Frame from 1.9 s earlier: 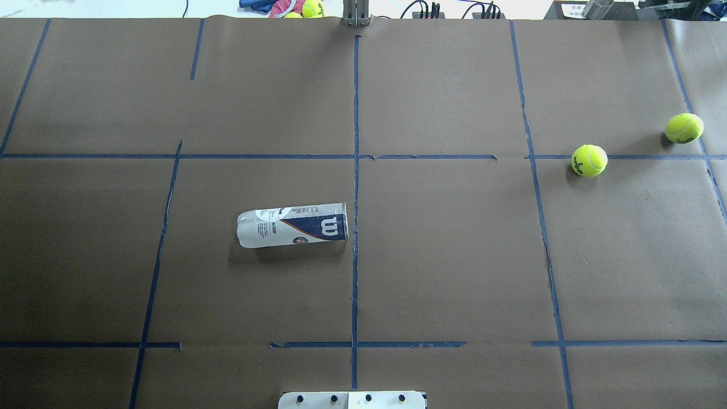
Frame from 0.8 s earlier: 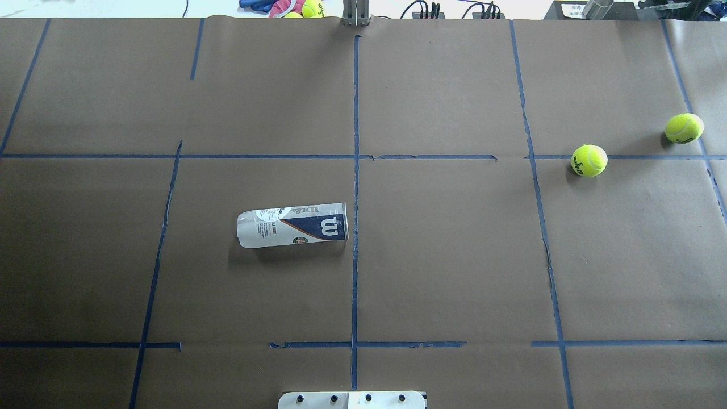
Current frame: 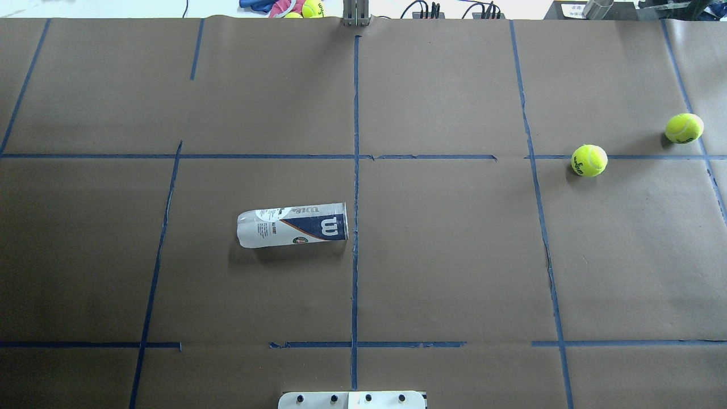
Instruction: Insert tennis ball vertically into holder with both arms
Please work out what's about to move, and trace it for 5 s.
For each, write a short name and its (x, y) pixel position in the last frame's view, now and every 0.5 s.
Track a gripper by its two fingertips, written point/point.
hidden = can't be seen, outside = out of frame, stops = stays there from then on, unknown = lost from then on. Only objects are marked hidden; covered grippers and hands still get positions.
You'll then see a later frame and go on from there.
robot's left gripper: outside outside/(29, 148) (137, 135)/(159, 166) (253, 166)/(270, 205) (303, 169)/(317, 211) (316, 183)/(324, 227) (324, 192)/(328, 234) (325, 200)/(327, 241) (323, 203)/(325, 244) (325, 204)/(327, 244) (333, 200)/(335, 227)

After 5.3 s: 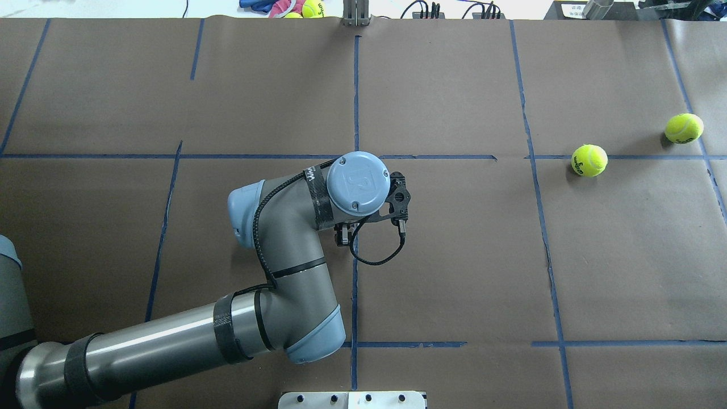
Wilson tennis ball can: (300, 219) (382, 174) (385, 158) (368, 157) (363, 176) (362, 184) (357, 184) (364, 196) (369, 205) stops
robot's left gripper: (353, 188)/(357, 215) (396, 147)/(411, 170) (385, 120)/(405, 137) (363, 128)/(384, 143) (357, 148)/(382, 165) (357, 154)/(382, 173) (349, 151)/(374, 168) (361, 160)/(385, 180) (367, 175)/(390, 196) (362, 178)/(386, 199) (361, 178)/(385, 200)
robot's right gripper: outside outside (718, 154)/outside (698, 136)/outside (689, 131)/(725, 125) (684, 127)/(720, 121) (681, 121)/(715, 112) (656, 123)/(689, 108) (620, 133)/(654, 116) (591, 144)/(626, 128) (576, 158)/(610, 141)

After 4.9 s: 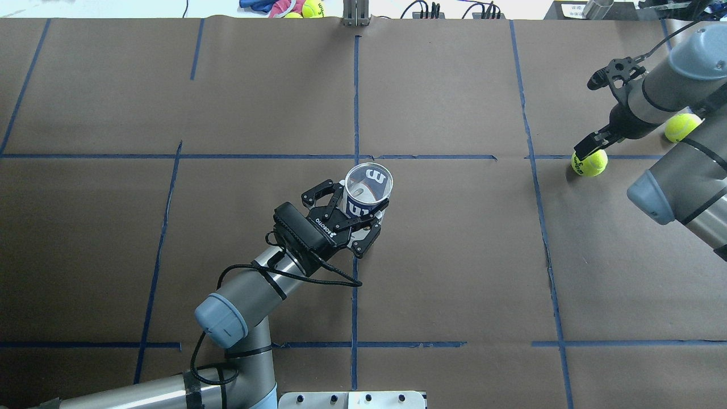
yellow tennis ball: (588, 160) (588, 161) (583, 159) (562, 148) (509, 136) (416, 143) (380, 170) (367, 191) (364, 198) (361, 211) (358, 222)
robot's left gripper: (361, 178)/(385, 200) (361, 177)/(385, 199) (360, 178)/(384, 199) (360, 183)/(385, 205) (359, 185)/(385, 208) (358, 185)/(385, 209) (358, 187)/(385, 211) (358, 187)/(385, 212) (357, 187)/(385, 212) (351, 187)/(382, 216) (350, 188)/(381, 217)
robot's right gripper: (579, 155)/(613, 138) (569, 168)/(602, 151) (567, 167)/(590, 154) (538, 150)/(563, 139) (473, 126)/(503, 124) (391, 141)/(426, 144) (354, 173)/(391, 173) (346, 186)/(390, 185) (347, 186)/(395, 185) (416, 133)/(462, 130) (552, 102)/(593, 91)

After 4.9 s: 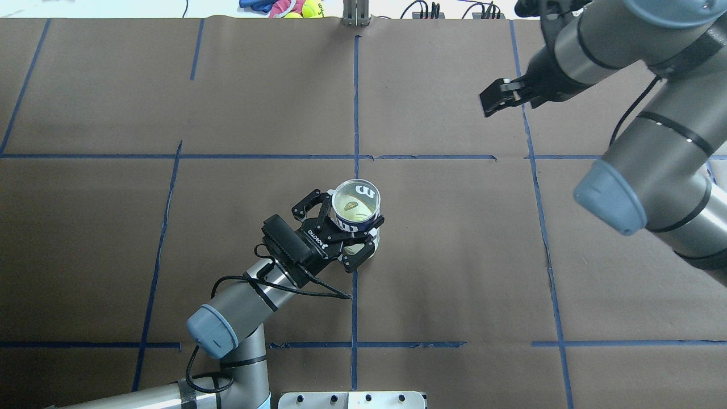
yellow tennis ball: hidden (684, 128) (684, 128) (684, 128) (684, 128) (675, 118) (618, 95) (504, 136) (422, 166) (370, 182) (365, 200)
robot's right gripper: (531, 105)/(572, 94) (631, 99)/(666, 85) (668, 116)/(698, 100) (672, 130)/(701, 112) (666, 141)/(694, 121) (656, 118)/(677, 103) (602, 102)/(629, 88) (464, 145)/(497, 140) (361, 178)/(398, 179) (343, 179)/(380, 180) (337, 180)/(384, 181)

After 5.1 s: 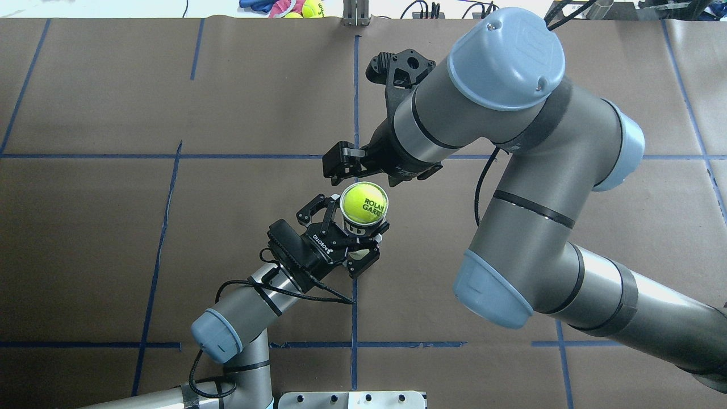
yellow tennis ball: (365, 203) (362, 222) stops
robot's left gripper: (354, 193)/(386, 222) (354, 192)/(386, 222) (355, 186)/(390, 219) (370, 161)/(413, 199) (343, 107)/(389, 138) (255, 79)/(296, 97) (133, 85)/(173, 97) (25, 97)/(66, 107) outside outside outside
robot's right gripper: (336, 181)/(386, 182) (336, 184)/(389, 184) (363, 149)/(415, 153) (433, 112)/(482, 114) (505, 99)/(551, 96) (581, 94)/(626, 86) (669, 82)/(713, 76) (721, 81)/outside outside outside outside

